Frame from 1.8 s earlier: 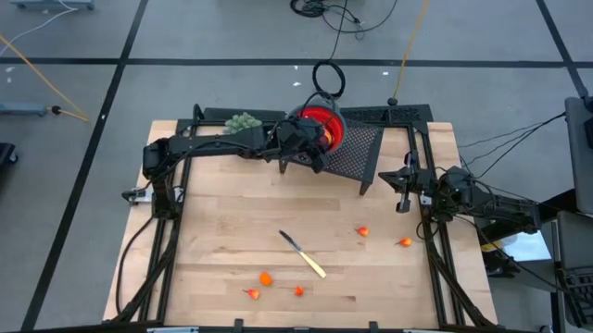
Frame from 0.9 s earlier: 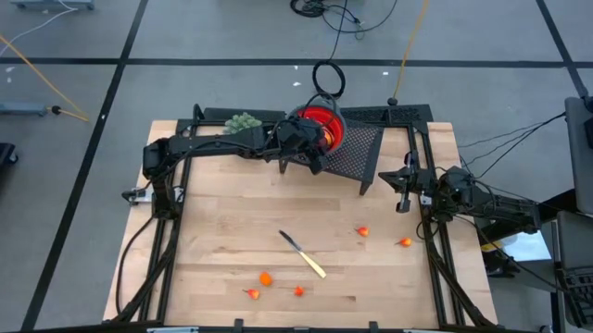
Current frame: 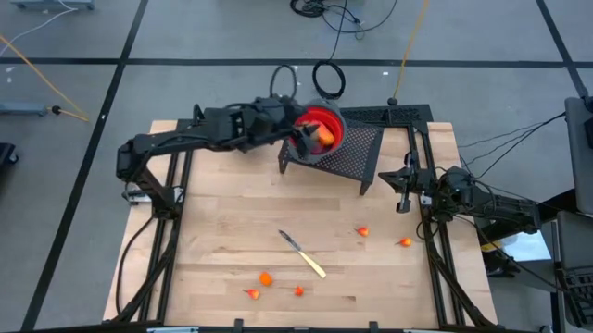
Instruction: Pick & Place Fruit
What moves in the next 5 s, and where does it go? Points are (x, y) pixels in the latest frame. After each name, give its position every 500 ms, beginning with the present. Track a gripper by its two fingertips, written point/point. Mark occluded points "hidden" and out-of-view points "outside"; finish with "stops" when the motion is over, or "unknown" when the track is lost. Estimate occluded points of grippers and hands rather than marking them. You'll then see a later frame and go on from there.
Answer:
robot's left gripper: (309, 110)/(319, 123) (308, 108)/(316, 118) (310, 119)/(318, 131) (309, 158)/(314, 170) (307, 180)/(312, 193) (295, 222)/(301, 232) (283, 248)/(290, 257) (279, 251)/(287, 257) (268, 279)/(280, 280) (267, 287)/(279, 285) (264, 289)/(276, 286)

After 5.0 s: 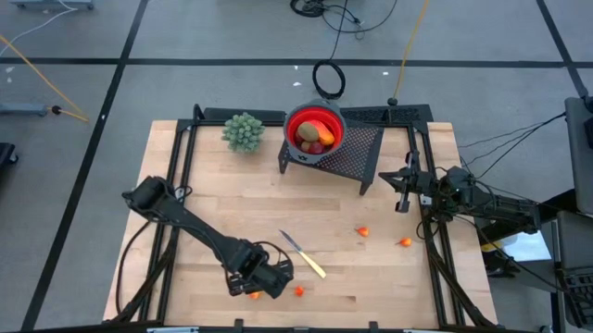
small orange fruit: hidden hidden hidden hidden hidden hidden hidden hidden (294, 227) (314, 223) (325, 239)
robot's left gripper: (264, 289)/(276, 286) (261, 281)/(273, 278) (261, 281)/(273, 278) (259, 280)/(270, 277) (259, 280)/(271, 277) (259, 279)/(270, 277) (261, 277)/(269, 275) (267, 269)/(274, 268) (296, 223)/(301, 227) (321, 214)/(325, 223) (331, 235)/(330, 247)

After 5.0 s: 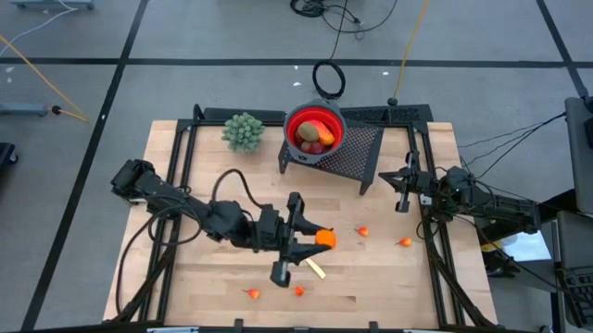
small orange fruit: (325, 239) (328, 217) (331, 196) (333, 171) (329, 135) (319, 117) (315, 129) (307, 128) (304, 133) (302, 137) hidden
robot's left gripper: (331, 235)/(330, 247) (331, 227)/(330, 238) (333, 185)/(335, 188) (335, 166)/(339, 168) (331, 131)/(336, 134) (320, 113)/(325, 117) (314, 126)/(319, 130) (304, 127)/(309, 133) (304, 134)/(309, 139) (302, 135)/(307, 140) (298, 129)/(307, 138)

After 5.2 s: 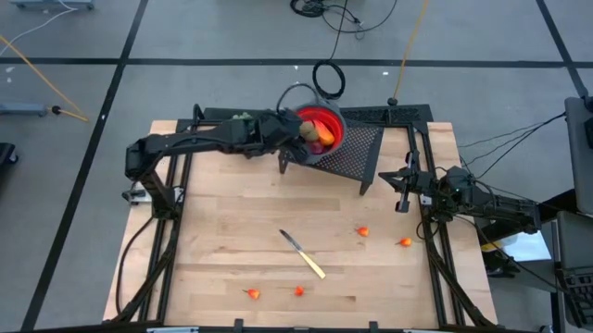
robot's left gripper: (296, 126)/(306, 135) (300, 155)/(310, 165) (298, 188)/(309, 194) (296, 233)/(308, 234) (266, 283)/(280, 279) (248, 304)/(262, 302) (243, 298)/(256, 301) (257, 283)/(259, 298) (261, 286)/(258, 301) (260, 288)/(256, 303) (254, 286)/(250, 300)

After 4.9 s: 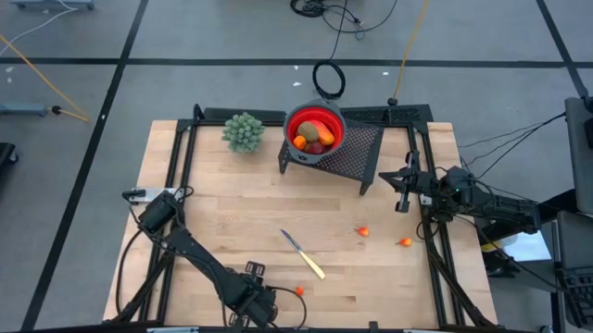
red-yellow cherry with stem: hidden hidden hidden hidden (335, 254) (358, 223) (353, 231) (347, 239) (345, 245) (341, 249) (340, 250)
robot's left gripper: (254, 288)/(250, 302) (254, 286)/(250, 299) (257, 286)/(256, 293) (290, 269)/(290, 276) (343, 254)/(344, 262) (360, 224)/(363, 228) (358, 232)/(360, 236) (349, 240)/(352, 243) (347, 243)/(350, 247) (343, 251)/(345, 255) (342, 249)/(345, 253)
robot's right gripper: (378, 174)/(378, 174) (378, 174)/(378, 174) (378, 174)/(378, 174) (379, 173)/(379, 173) (385, 169)/(385, 169) (380, 197)/(380, 197) (376, 211)/(370, 202) (370, 235)/(359, 220) (354, 246)/(344, 232) (347, 259)/(335, 245) (343, 260)/(334, 248)

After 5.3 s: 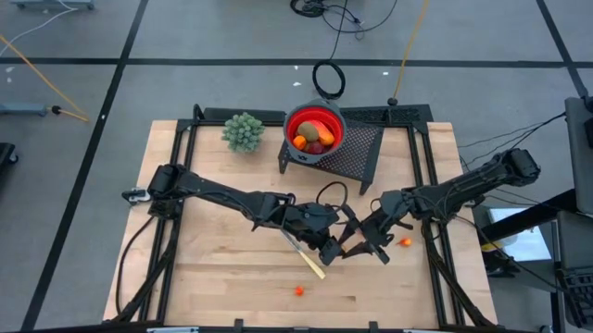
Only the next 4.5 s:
red-yellow cherry with stem: (340, 250) (341, 250) (341, 250) (341, 253) (340, 253) (341, 244) (339, 227) (337, 209) (347, 199) (355, 182)
robot's left gripper: (343, 248)/(346, 252) (343, 251)/(346, 255) (343, 252)/(346, 256) (344, 247)/(348, 253) (344, 244)/(350, 253) (334, 224)/(341, 235) (311, 200)/(319, 211) (291, 190)/(300, 204) (280, 189)/(289, 202) (280, 191)/(287, 204)
robot's right gripper: (342, 258)/(335, 249) (342, 258)/(336, 250) (342, 260)/(336, 252) (342, 259)/(336, 252) (343, 259)/(337, 251) (343, 253)/(338, 245) (336, 230)/(333, 222) (335, 214)/(333, 207) (344, 203)/(342, 196) (357, 175)/(353, 171)

